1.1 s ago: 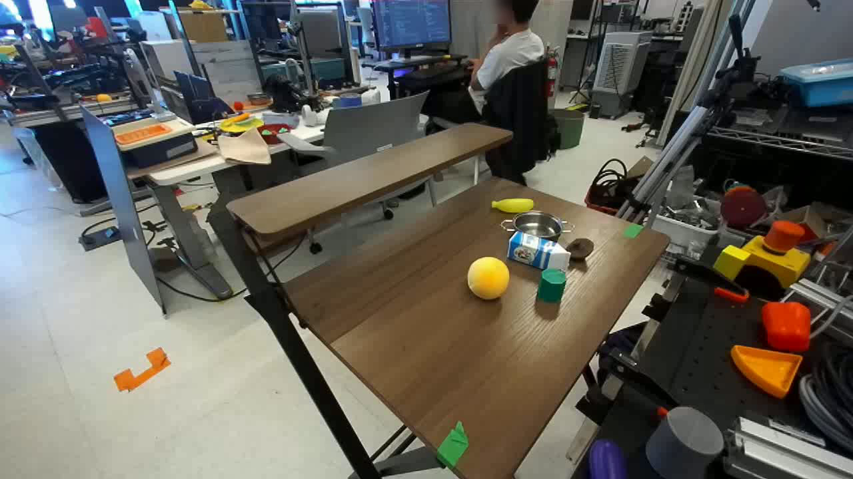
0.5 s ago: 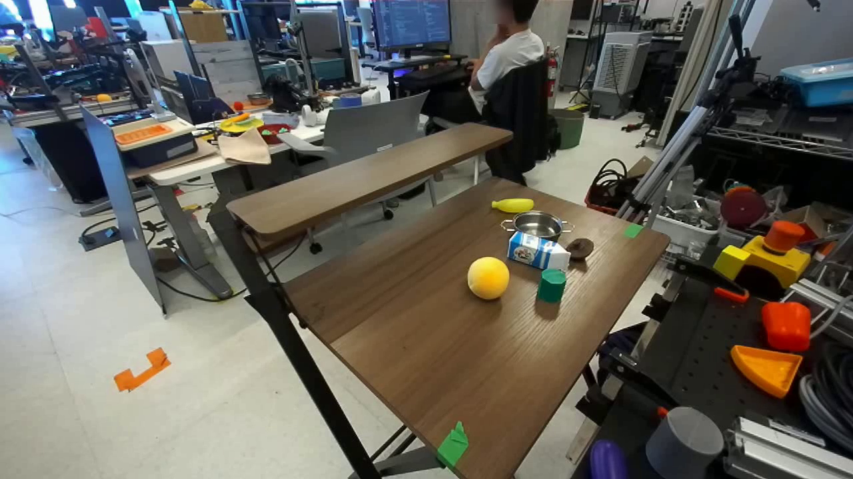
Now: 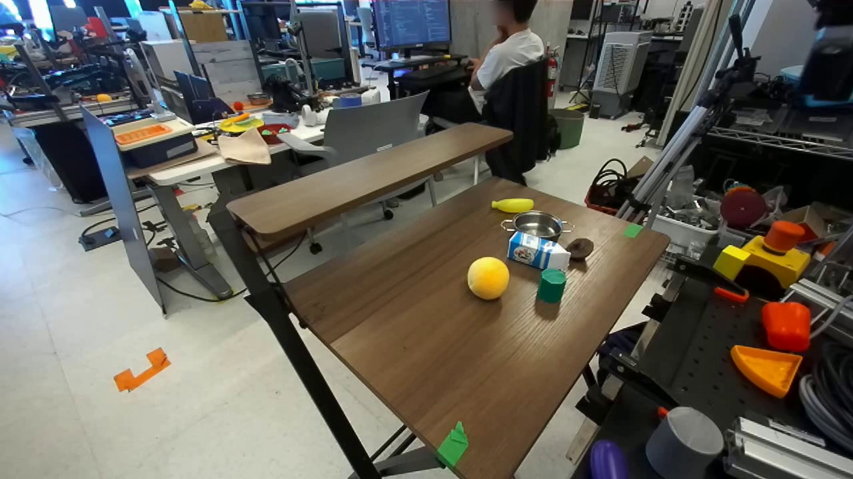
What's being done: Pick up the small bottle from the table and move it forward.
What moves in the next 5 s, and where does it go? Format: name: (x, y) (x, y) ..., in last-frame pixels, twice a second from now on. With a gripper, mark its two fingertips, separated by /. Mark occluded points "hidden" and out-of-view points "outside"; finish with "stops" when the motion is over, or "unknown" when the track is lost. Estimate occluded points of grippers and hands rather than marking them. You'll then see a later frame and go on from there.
gripper: (827, 101)/(811, 97) (713, 191)/(661, 177) (631, 219)/(579, 203) (624, 238)/(574, 223) (625, 249)/(576, 236) (618, 249)/(569, 236) (604, 252)/(556, 240) (603, 254)/(556, 244) (599, 252)/(562, 245) (590, 252)/(569, 248) (588, 240)/(566, 236)

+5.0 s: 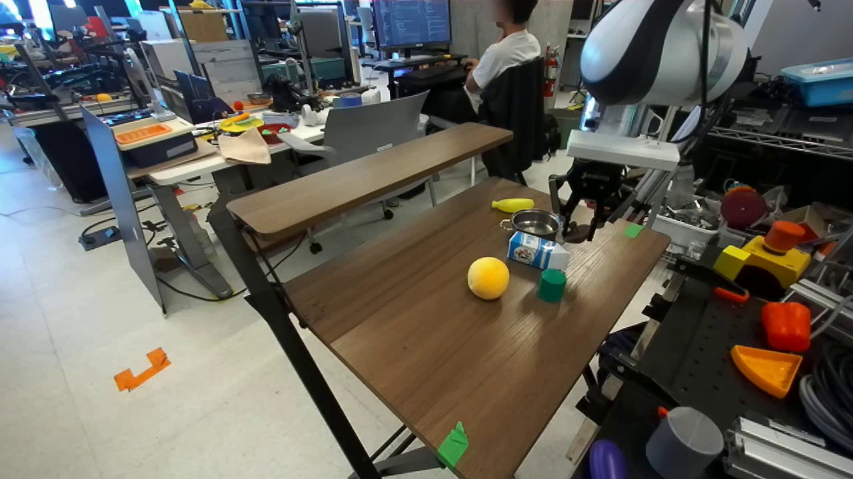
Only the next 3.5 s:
small dark brown bottle: (576, 234) (564, 185) (518, 171) (488, 187) (475, 214) (459, 228) (456, 236) (456, 237)
gripper: (588, 240)/(566, 236) (584, 186)/(559, 181) (521, 171)/(496, 168) (502, 191)/(480, 192) (488, 215)/(468, 217) (472, 228)/(453, 231) (473, 232)/(448, 237) (483, 225)/(441, 234)

